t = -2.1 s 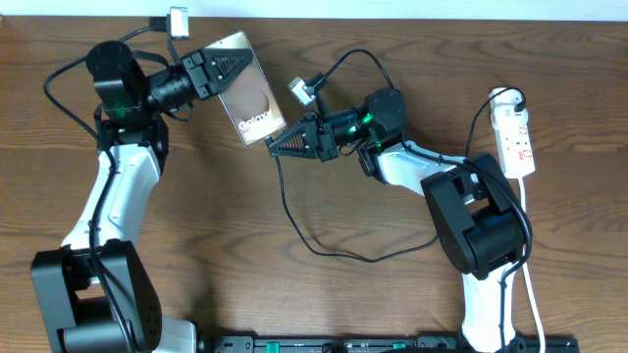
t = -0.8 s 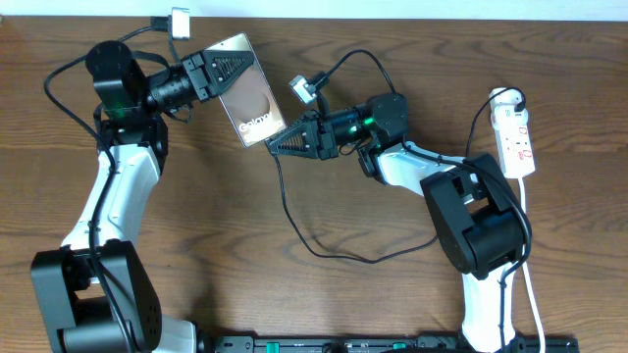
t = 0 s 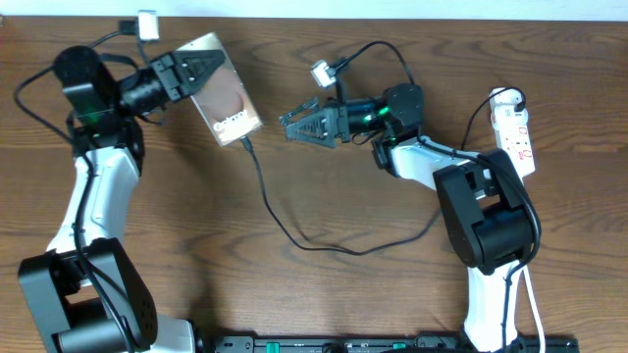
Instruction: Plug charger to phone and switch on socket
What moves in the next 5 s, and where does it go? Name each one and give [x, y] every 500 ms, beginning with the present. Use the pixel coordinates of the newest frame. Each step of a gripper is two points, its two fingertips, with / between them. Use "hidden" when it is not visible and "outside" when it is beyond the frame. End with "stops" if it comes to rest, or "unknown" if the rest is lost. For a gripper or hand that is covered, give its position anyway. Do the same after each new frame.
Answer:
Galaxy phone: [220, 89] [214, 110] [212, 147] [213, 174] [216, 191] [217, 201] [219, 211] [220, 217] [222, 222] [224, 226] [226, 229]
black charger cable: [384, 246] [377, 250] [383, 267] [391, 274] [397, 281] [402, 282] [406, 282] [408, 281] [412, 280] stops
robot's left gripper: [219, 56]/[219, 56] [212, 80]/[212, 79] [212, 122]/[213, 121] [212, 148]/[213, 147] [215, 166]/[216, 165] [213, 175]/[214, 174] [216, 187]/[217, 186] [216, 193]/[218, 192] [219, 201]/[220, 200] [220, 204]/[222, 203] [219, 207]/[227, 200]
robot's right gripper: [290, 131]/[284, 121] [303, 114]/[302, 116] stops

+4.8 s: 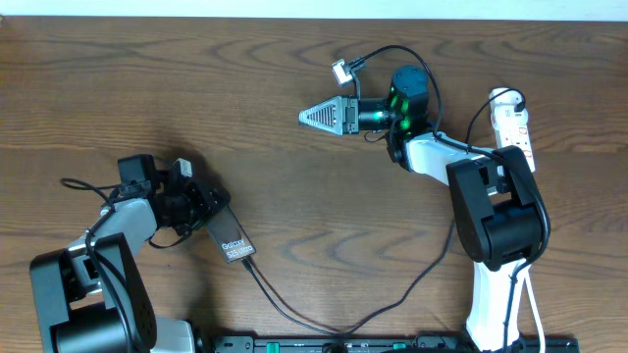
black charger cable: [416, 280] [422, 280] [433, 278] stops
robot's left gripper: [219, 206]/[226, 200] [219, 213]/[234, 199] [212, 223]/[230, 202] [203, 230]/[227, 204] [201, 235]/[227, 206] [191, 247]/[221, 219] [175, 191]/[206, 166] [160, 140]/[194, 117] [156, 127]/[190, 106] [148, 128]/[184, 106] [151, 132]/[186, 109]
robot's right gripper: [302, 117]/[303, 117] [302, 117]/[303, 117] [302, 117]/[303, 117] [302, 117]/[303, 117] [302, 117]/[303, 117] [302, 118]/[304, 118] [301, 118]/[304, 121] [305, 127]/[320, 144] [369, 102]/[414, 115] [564, 81]/[624, 114] [568, 128]/[612, 148]

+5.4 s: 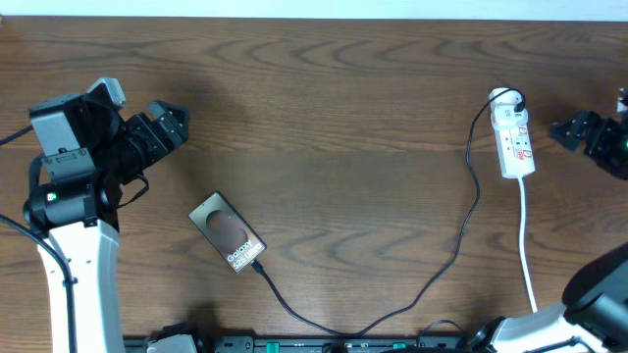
robot's right gripper: [552, 130]/[587, 151] [515, 128]/[547, 140] [507, 125]/[539, 134] [507, 126]/[540, 135] [506, 128]/[540, 138] [510, 122]/[544, 129] [507, 123]/[541, 129] [493, 117]/[527, 120] [498, 117]/[533, 123] [501, 115]/[535, 124] [496, 113]/[529, 122]

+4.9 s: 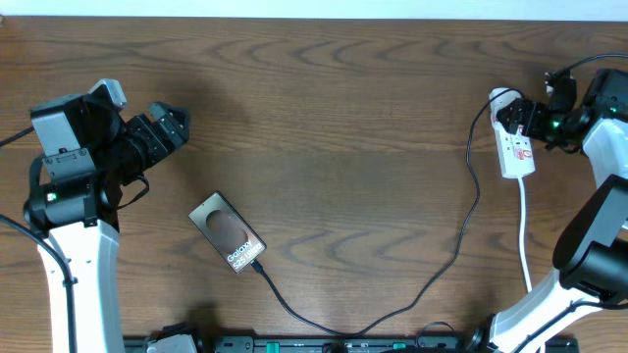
robot's right gripper: [498, 114]/[532, 123] [491, 117]/[523, 126] [489, 118]/[521, 128] [490, 117]/[523, 126] [490, 117]/[522, 127] [492, 118]/[521, 127] [490, 120]/[518, 129] [486, 119]/[520, 131] [525, 127]/[565, 144] [561, 104]/[609, 125] [576, 96]/[625, 122]

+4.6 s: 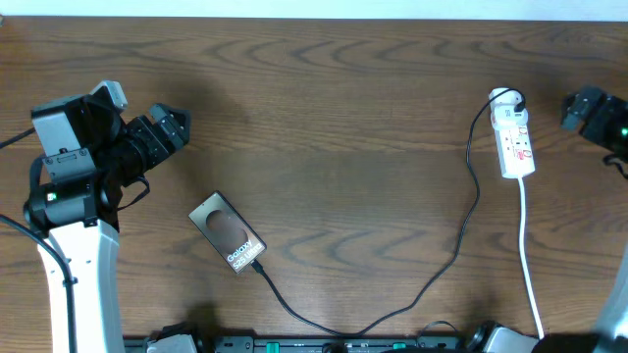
robot's left gripper: [154, 138]/[188, 114] [154, 138]/[188, 114] [154, 138]/[188, 114] [142, 155]/[180, 132] [137, 168]/[183, 161] [137, 202]/[178, 187] [142, 208]/[187, 195] stops

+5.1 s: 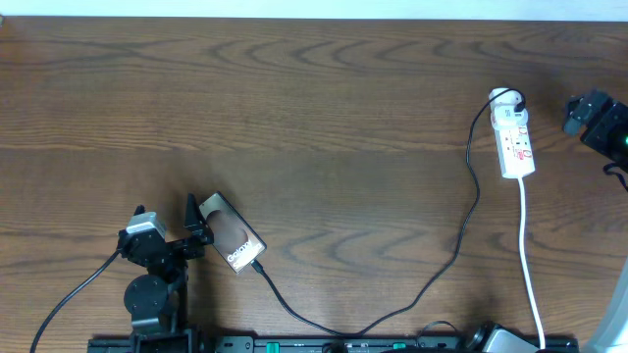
robot's right gripper: [571, 103]/[619, 131] [525, 74]/[579, 86] [455, 138]/[509, 130] [452, 191]/[506, 185] [456, 201]/[510, 199] [453, 202]/[506, 199] [461, 199]/[513, 202] stops

